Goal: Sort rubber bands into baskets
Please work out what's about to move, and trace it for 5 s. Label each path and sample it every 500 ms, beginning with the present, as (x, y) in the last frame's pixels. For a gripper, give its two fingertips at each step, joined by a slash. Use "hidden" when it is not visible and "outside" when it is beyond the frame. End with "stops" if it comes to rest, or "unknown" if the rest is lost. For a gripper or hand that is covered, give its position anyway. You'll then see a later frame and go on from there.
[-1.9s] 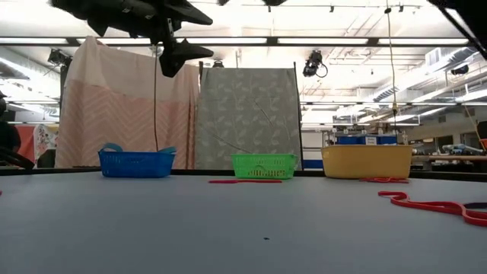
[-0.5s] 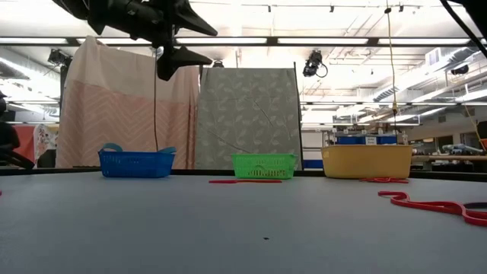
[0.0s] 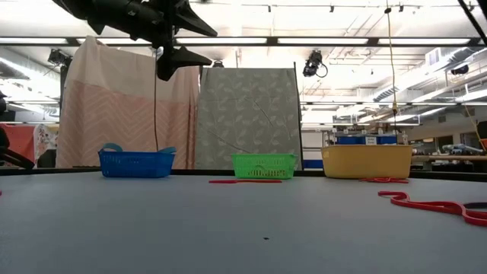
black rubber band: (477, 205) (477, 205) (477, 205) (475, 207) (323, 72) hidden hidden hidden hidden hidden hidden
robot's left gripper: (212, 63)/(217, 36) (209, 68)/(215, 43) (209, 68)/(215, 42) outside outside outside stops
robot's right gripper: outside outside/(445, 51) outside/(455, 188) outside (292, 5)/(292, 6) outside outside outside outside outside (302, 129)/(298, 121)

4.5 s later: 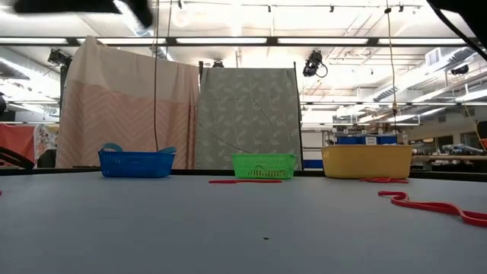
thick red rubber band: (438, 209) (438, 209) (438, 209) (438, 209) (439, 209) (400, 185) (272, 109) (265, 129) (259, 149) (263, 170) (263, 173)
robot's left gripper: outside outside outside (176, 30)/outside (182, 57)/(181, 15) (188, 32)/outside (198, 49)/(199, 16) (190, 52)/(197, 25) (188, 52)/(196, 25) (192, 48)/(198, 21) (192, 47)/(198, 20)
robot's right gripper: outside (302, 129)/(298, 121) (395, 104)/(423, 110) (363, 155)/(409, 161) (383, 212)/(427, 210) (365, 161)/(366, 161) (272, 85)/(272, 85) (263, 115)/(263, 115) (261, 125)/(266, 129) (249, 109)/(262, 124) (248, 119)/(252, 124)

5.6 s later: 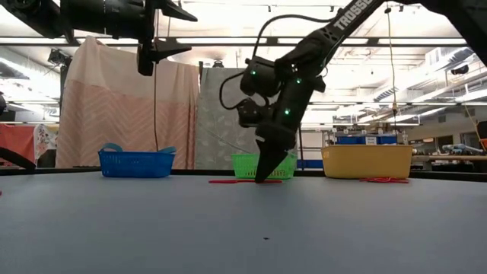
red rubber band: (245, 181) (255, 151) (265, 132) (270, 137) (270, 155) (267, 173) stops
red rubber band: (384, 180) (384, 180) (384, 180) (384, 180) (384, 180) (384, 180) (384, 180) (384, 180) (384, 180) (374, 173) (348, 155)
robot's right gripper: (258, 187)/(261, 185) (276, 180)/(276, 180) (263, 95)/(263, 95) (269, 138)/(269, 138) (269, 134)/(274, 136) (316, 125)/(327, 132) (357, 165)/(372, 168) (348, 178)/(362, 179) (344, 174)/(358, 175) (347, 180)/(361, 181) (354, 186)/(355, 186)

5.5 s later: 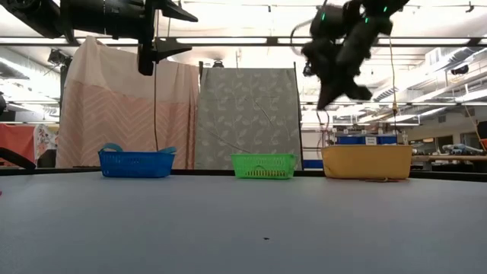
red rubber band: (323, 137) (281, 97) (255, 137) (263, 167) (264, 173) stops
thin dark rubber band: (381, 180) (381, 180) (381, 180) (381, 180) (381, 180) (381, 180) (381, 180) (344, 159) hidden hidden hidden
robot's left gripper: (192, 47)/(199, 20) (192, 47)/(199, 21) (192, 47)/(199, 21) (192, 47)/(199, 21) (192, 47)/(199, 21) (192, 47)/(199, 21) (192, 48)/(199, 21) (192, 30)/(195, 1) (189, 25)/outside (198, 6)/outside (198, 2)/outside
robot's right gripper: (320, 114)/(320, 114) (272, 57)/(272, 57) (258, 115)/(258, 115) (263, 119)/(268, 122) (299, 103)/(312, 113) (366, 153)/(385, 157) (374, 187)/(389, 184) (346, 156)/(346, 157) (251, 69)/(251, 69) outside outside

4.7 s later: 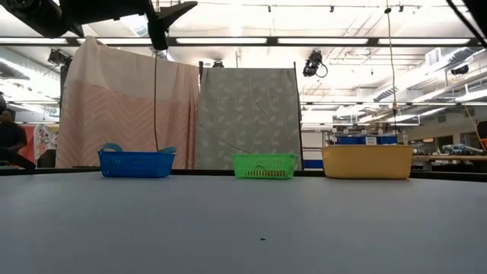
red rubber band: (1, 193) (1, 193) (1, 193) (1, 193) (1, 193) (1, 193) (1, 193) (101, 128) (216, 102) (253, 120) (267, 147)
robot's left gripper: (198, 2)/outside (198, 2)/outside (198, 2)/outside (200, 10)/outside (99, 113)/(94, 92) (6, 185)/outside (4, 191)/outside (104, 120)/(104, 120) (237, 66)/(237, 66) (264, 101)/(264, 101) (260, 113)/(265, 112)
robot's right gripper: outside outside outside (278, 11)/(276, 45) (412, 54)/(423, 89) (387, 82)/(400, 118) (386, 80)/(399, 117) (357, 36)/(373, 87) outside outside outside

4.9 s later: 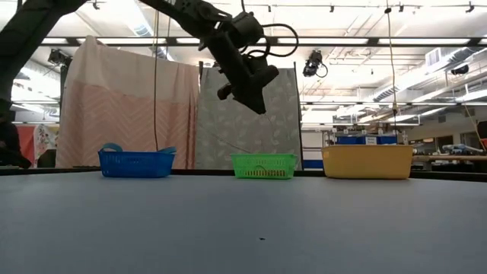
red rubber band: (266, 141) (268, 172) stops
robot's left gripper: (260, 113)/(263, 113) (256, 98)/(262, 92) (181, 34)/(181, 27) (138, 33)/(138, 33) (139, 41)/(139, 39) (139, 40)/(139, 39) (131, 26)/(131, 24) (126, 24)/(126, 22) (126, 23)/(125, 21) (124, 18)/(123, 16) (107, 4)/(105, 3)
robot's right gripper: outside outside outside outside (348, 11)/(348, 11) (353, 71)/(353, 71) (364, 127)/(364, 129) (366, 114)/(365, 119) (386, 26)/(382, 33) (397, 1)/(392, 8) (397, 1)/(392, 8)

